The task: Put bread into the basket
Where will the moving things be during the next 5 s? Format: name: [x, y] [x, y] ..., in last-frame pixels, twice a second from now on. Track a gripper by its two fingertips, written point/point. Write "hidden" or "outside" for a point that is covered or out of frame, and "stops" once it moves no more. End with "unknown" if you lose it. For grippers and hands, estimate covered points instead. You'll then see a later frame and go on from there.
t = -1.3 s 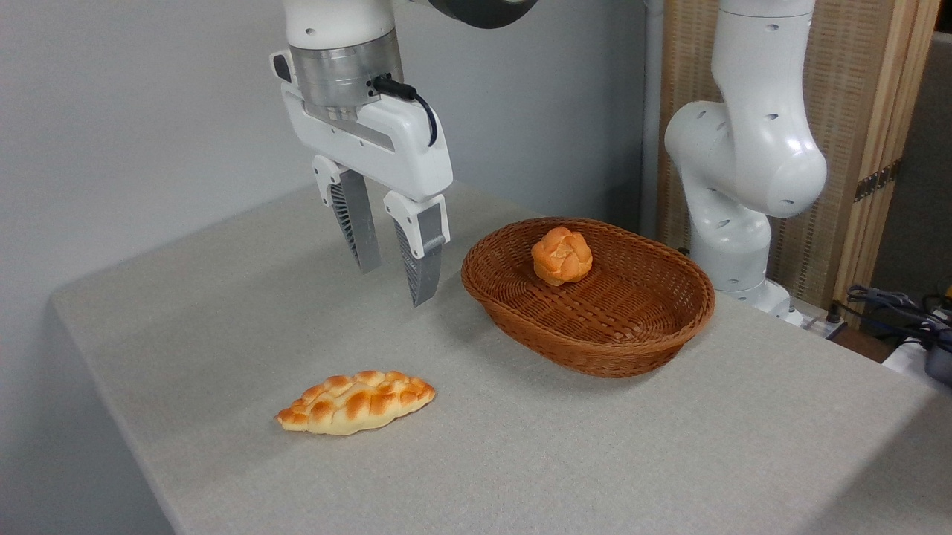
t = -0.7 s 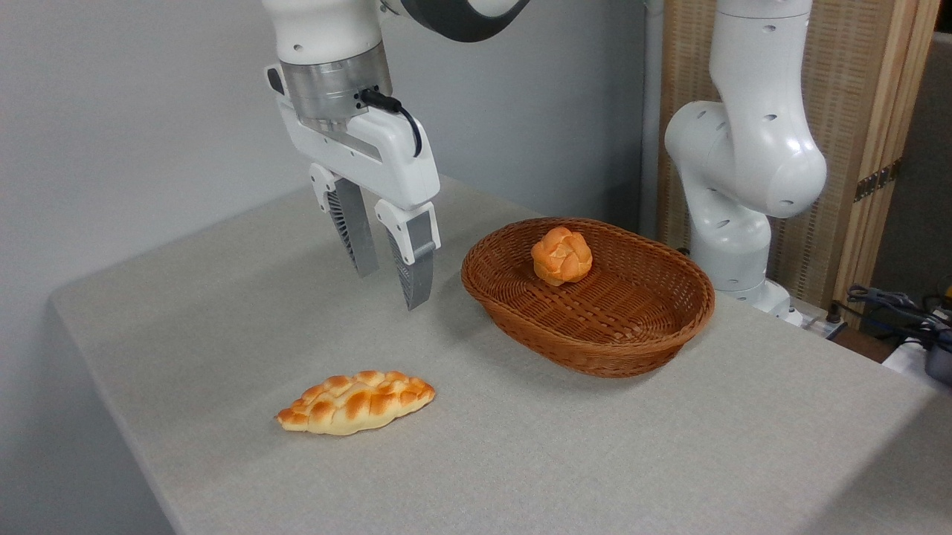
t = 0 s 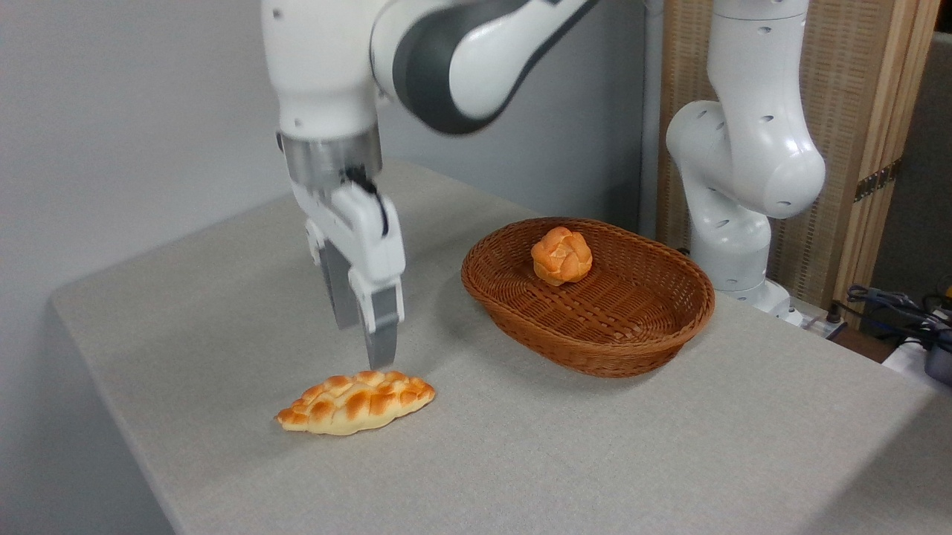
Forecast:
long braided bread loaf: [355, 403] [355, 403] [355, 402] [355, 400] [353, 394] [385, 342] [472, 258] [538, 235] [553, 253] [562, 282] [571, 312]
robot gripper: [382, 366]/[348, 325] [383, 402]/[359, 361] [381, 420]/[367, 386] [377, 413]/[368, 394] [374, 403]/[367, 389] [402, 344]/[398, 334] [486, 261]/[486, 251] [545, 243]/[551, 229] [531, 258]/[533, 235] [479, 274]/[461, 246] [427, 291]/[388, 258]

